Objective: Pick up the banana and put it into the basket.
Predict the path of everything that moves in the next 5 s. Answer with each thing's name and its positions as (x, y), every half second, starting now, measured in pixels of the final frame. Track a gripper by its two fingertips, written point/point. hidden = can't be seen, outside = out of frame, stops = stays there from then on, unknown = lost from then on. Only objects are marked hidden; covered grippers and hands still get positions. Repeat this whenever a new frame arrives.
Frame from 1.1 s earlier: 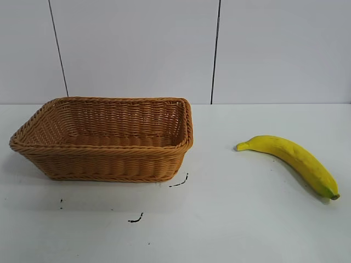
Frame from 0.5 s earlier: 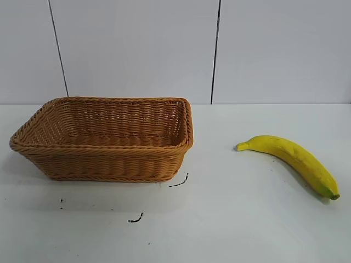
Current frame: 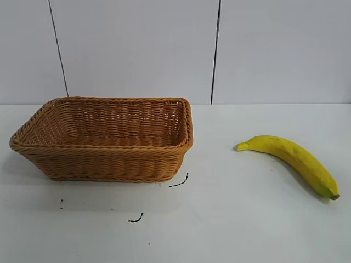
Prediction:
yellow banana: (294, 159) (294, 159) (294, 159) (294, 159) (294, 159) (294, 159) (294, 159) (292, 130) (289, 96) (270, 70) (207, 63)
black robot gripper: outside outside (316, 85)/(350, 79) (296, 98)/(337, 89) (286, 121)/(319, 110) (280, 143)/(312, 131) (274, 162)/(304, 148) (275, 137)/(303, 123) (277, 103)/(302, 91) (262, 78)/(283, 66) (201, 73)/(218, 61)

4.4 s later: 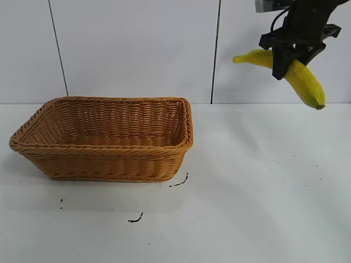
yellow banana: (287, 71) (225, 65) (162, 59) (111, 64) (108, 114) (107, 123) (107, 132) (106, 138) stops
black robot gripper: (279, 79)/(301, 67) (218, 75)/(236, 63) (157, 70)/(172, 58) (107, 76)/(119, 64) (101, 128)/(115, 116) (101, 110)/(125, 99) (102, 93)/(135, 82) (118, 78)/(158, 70) (219, 69)/(255, 65) (280, 67)/(314, 65) (317, 49)/(335, 48)

